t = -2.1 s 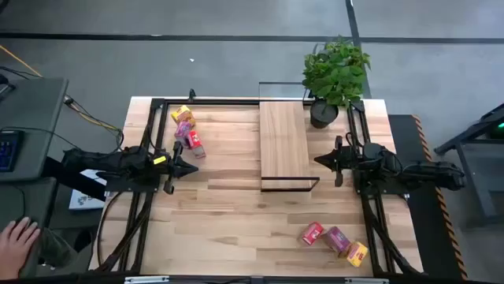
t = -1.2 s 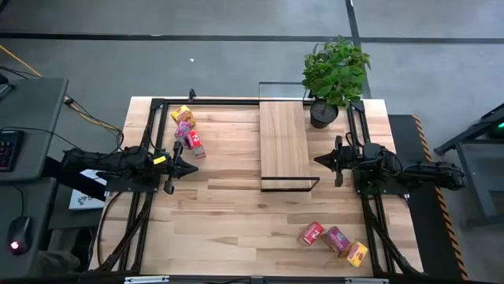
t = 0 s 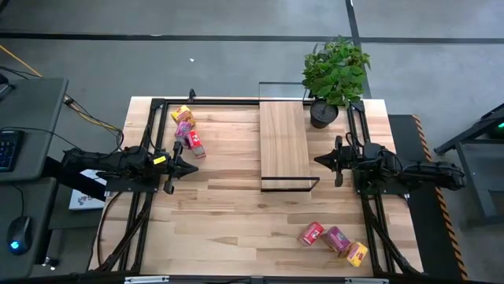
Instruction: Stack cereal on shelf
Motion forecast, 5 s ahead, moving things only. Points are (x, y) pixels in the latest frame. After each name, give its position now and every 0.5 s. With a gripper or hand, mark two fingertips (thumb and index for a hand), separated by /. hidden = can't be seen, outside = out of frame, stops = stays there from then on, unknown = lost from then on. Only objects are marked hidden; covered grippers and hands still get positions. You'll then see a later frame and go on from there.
robot's left gripper: (198, 170)/(198, 170) (198, 170)/(198, 170) (198, 170)/(198, 170) (198, 170)/(198, 170) (198, 169)/(198, 170) (201, 150)/(201, 155) (204, 135)/(210, 145) (190, 131)/(199, 138) (191, 133)/(200, 142) (199, 134)/(205, 151) (199, 134)/(199, 153)

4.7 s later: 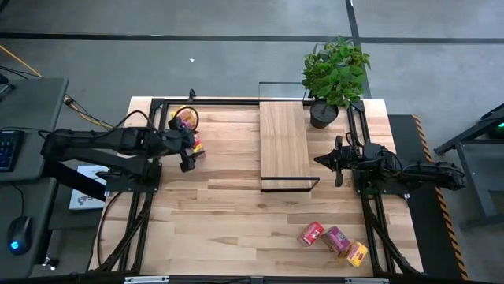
red cereal box: (196, 144) hidden hidden hidden hidden hidden (245, 117) (265, 115) (268, 114) (271, 112) (274, 106)
robot's left gripper: (198, 132)/(203, 150) (197, 136)/(191, 153) (199, 137)/(188, 149) (200, 133)/(189, 145) (198, 134)/(191, 141) (203, 127)/(199, 132) (238, 109)/(234, 113) (261, 106)/(257, 110) (259, 106)/(255, 111) (262, 102)/(259, 107) (262, 100)/(259, 105)
robot's right gripper: (314, 159)/(314, 159) (314, 159)/(314, 159) (314, 159)/(314, 159) (314, 159)/(314, 159) (314, 159)/(314, 159) (314, 159)/(314, 159) (314, 159)/(314, 159) (314, 159)/(314, 159) (314, 159)/(314, 159) (314, 159)/(314, 159) (323, 148)/(323, 148)

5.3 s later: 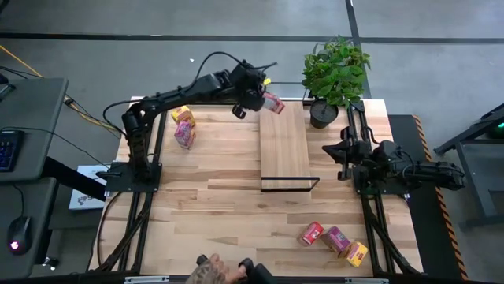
red cereal box: (272, 103) (271, 114) (268, 119) (270, 115) (273, 111) stops
hand on the left: (243, 268)/(217, 256) (253, 275)/(226, 263) (254, 277)/(230, 262) (260, 273)/(235, 260) (266, 270)/(239, 258) (270, 270)/(242, 256) (266, 269)/(239, 257) (248, 270)/(225, 259) (233, 275)/(216, 266) (239, 278)/(221, 277) (237, 274)/(219, 276)
robot's left gripper: (262, 94)/(259, 100) (263, 104)/(259, 109) (262, 109)/(257, 113) (263, 105)/(258, 108) (266, 103)/(259, 109) (272, 100)/(264, 106) (271, 96)/(263, 103) (269, 83)/(265, 93) (260, 112)/(260, 112) (267, 112)/(267, 112) (266, 109)/(266, 109)

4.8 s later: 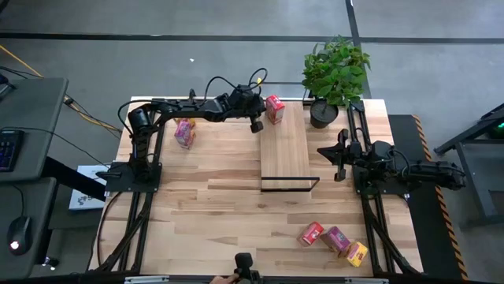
hand on the left: (237, 276)/(219, 277) (237, 271)/(218, 275) (239, 266)/(222, 269) (238, 263)/(221, 262) (228, 270)/(213, 267) outside outside outside outside outside outside
robot's left gripper: (265, 109)/(265, 109) (265, 108)/(265, 108) (267, 102)/(267, 102) (269, 96)/(269, 96) (261, 90)/(261, 90) (239, 105)/(239, 105) (212, 91)/(219, 101) (196, 92)/(206, 100) (179, 125)/(190, 132) (174, 126)/(186, 132) (178, 129)/(189, 134)
robot's right gripper: (317, 150)/(317, 150) (317, 150)/(317, 150) (317, 148)/(317, 148) (317, 148)/(317, 148) (316, 139)/(316, 139) (309, 134)/(309, 134) stops

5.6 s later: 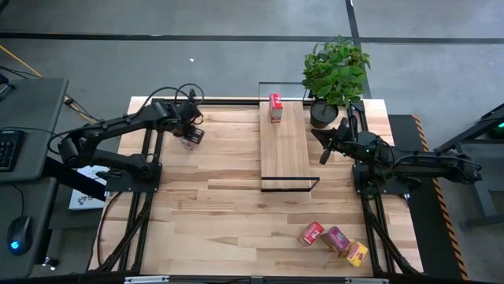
purple cereal box: (188, 136) (236, 122) (274, 125) (284, 130) (281, 132) stops
robot's left gripper: (184, 130)/(190, 133) (229, 107)/(232, 111) (279, 121)/(279, 126) (282, 122)/(282, 128) (282, 125)/(281, 133) (283, 123)/(282, 133) (282, 116)/(282, 127) (276, 131)/(276, 135) (269, 146)/(269, 146) (273, 148)/(273, 148) (269, 131)/(269, 131)

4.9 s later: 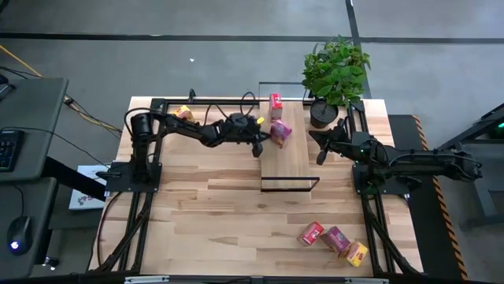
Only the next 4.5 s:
robot's left gripper: (270, 136)/(270, 136) (265, 120)/(265, 120) (268, 131)/(268, 131) (269, 137)/(269, 137) (276, 139)/(276, 139) (276, 137)/(276, 137) (275, 134)/(275, 134) (276, 135)/(276, 135) stops
robot's right gripper: (308, 132)/(308, 132) (305, 137)/(305, 137) (298, 133)/(298, 133) (289, 137)/(289, 137) (286, 143)/(286, 143) (288, 139)/(288, 139) stops

